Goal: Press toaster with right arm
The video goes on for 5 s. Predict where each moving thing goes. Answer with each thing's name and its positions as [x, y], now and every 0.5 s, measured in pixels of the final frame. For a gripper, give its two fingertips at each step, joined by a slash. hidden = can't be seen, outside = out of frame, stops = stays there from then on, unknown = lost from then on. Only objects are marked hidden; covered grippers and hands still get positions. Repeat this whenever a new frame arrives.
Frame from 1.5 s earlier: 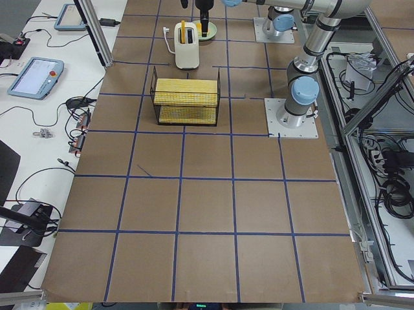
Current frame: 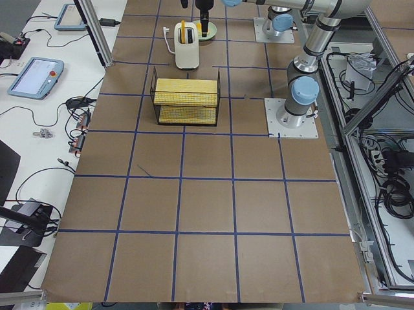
left gripper: [184, 8]/[186, 8] [184, 8]/[186, 8] [184, 9]/[186, 9] [184, 14]/[186, 14] [185, 19]/[187, 19] [185, 24]/[187, 24] [186, 28]/[188, 28] [186, 29]/[188, 29] [185, 29]/[187, 29] [185, 27]/[187, 27] [184, 16]/[186, 16]

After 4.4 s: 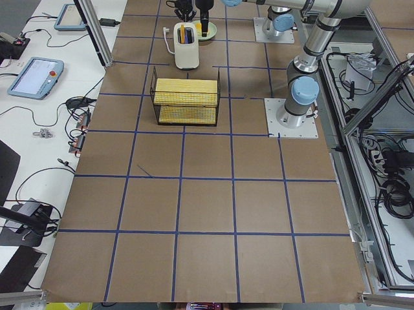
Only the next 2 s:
left gripper: [185, 30]/[187, 30] [184, 18]/[186, 18] [184, 8]/[186, 8] stops

